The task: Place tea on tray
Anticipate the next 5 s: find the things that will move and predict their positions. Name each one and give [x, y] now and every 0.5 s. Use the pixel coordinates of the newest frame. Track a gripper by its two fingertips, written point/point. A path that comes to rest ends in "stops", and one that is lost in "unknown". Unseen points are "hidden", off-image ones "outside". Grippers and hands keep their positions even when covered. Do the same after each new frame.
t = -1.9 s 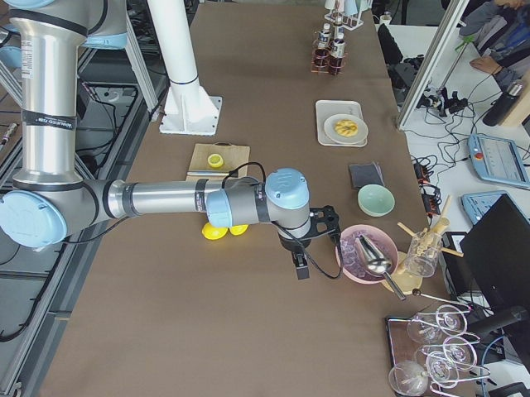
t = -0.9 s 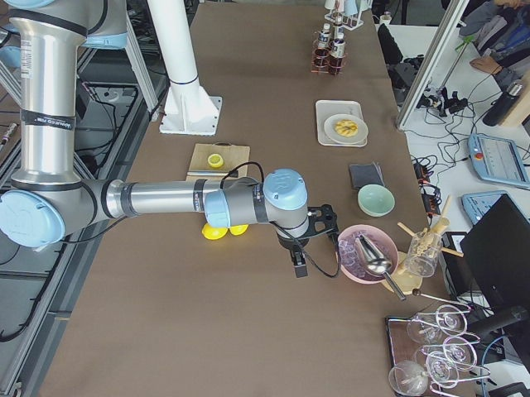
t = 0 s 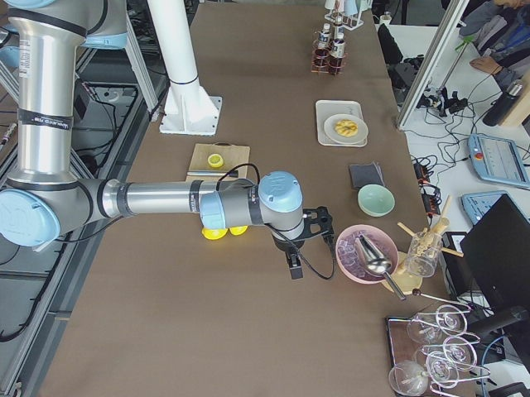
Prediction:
dark tea bottle with white cap: [321, 48] [321, 48] [321, 48] [321, 48] [321, 48] [321, 48] [321, 48] [321, 48] [321, 44] [319, 24] [315, 20]
robot's left gripper: outside outside outside outside/[306, 4] [314, 12]/[315, 19] [321, 18]/[323, 25] [325, 23]/[326, 30] [325, 26]/[327, 32] [326, 27]/[327, 29] [325, 6]/[326, 9] outside
robot's right gripper: [291, 244]/[297, 273] [291, 244]/[298, 273] [294, 236]/[301, 265] [291, 234]/[298, 263] [291, 235]/[298, 263] stops

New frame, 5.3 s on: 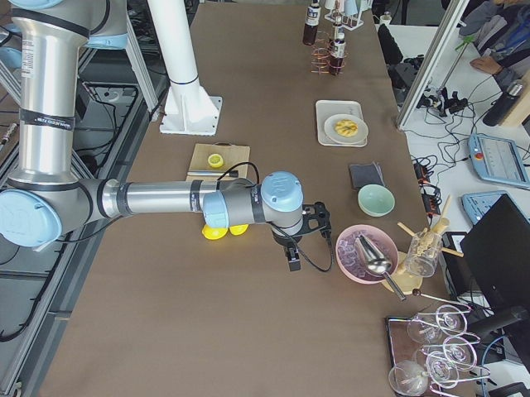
dark tea bottle with white cap: [311, 24] [300, 60] [289, 82] [282, 94] [278, 98] stops
robot's left gripper: [315, 2]/[316, 5] [303, 37]/[304, 40] [292, 64]/[292, 68] [283, 77]/[283, 81] [278, 81]/[278, 85] [278, 82]/[277, 86] [279, 70]/[277, 80] [288, 48]/[286, 57] [299, 32]/[295, 41] [309, 22]/[305, 31] [310, 19]/[305, 28]
robot's right gripper: [287, 236]/[294, 265] [287, 236]/[293, 265] [285, 236]/[291, 265] [284, 235]/[290, 264] [284, 235]/[290, 263] [286, 233]/[292, 261] [291, 218]/[297, 246] [299, 148]/[301, 172] [284, 82]/[280, 101] [280, 64]/[276, 80] [283, 74]/[280, 85]

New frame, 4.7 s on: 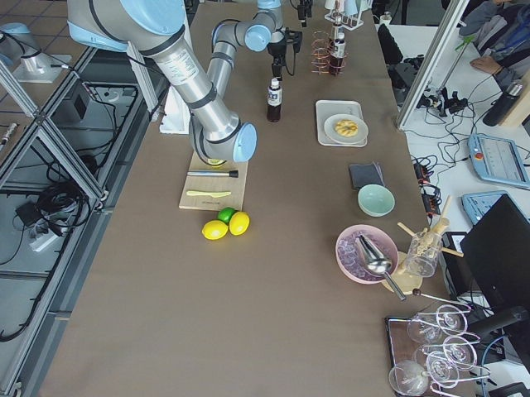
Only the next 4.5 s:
dark tea bottle with white cap: [274, 101] [280, 97] [286, 93] [304, 89] [339, 88] [343, 91] stops
robot's left gripper: [310, 20]/[305, 29] [310, 19]/[305, 28] [310, 19]/[305, 28] [310, 19]/[305, 28] [310, 19]/[304, 28] [309, 19]/[304, 27] [309, 15]/[304, 24] outside outside outside
robot's right gripper: [283, 67]/[280, 81] [281, 77]/[278, 88] [279, 82]/[278, 88] [314, 67]/[313, 72] [346, 71]/[345, 75] [349, 71]/[347, 80] [352, 61]/[350, 75] [349, 93]/[353, 110] [337, 173]/[349, 196] [323, 235]/[339, 263]

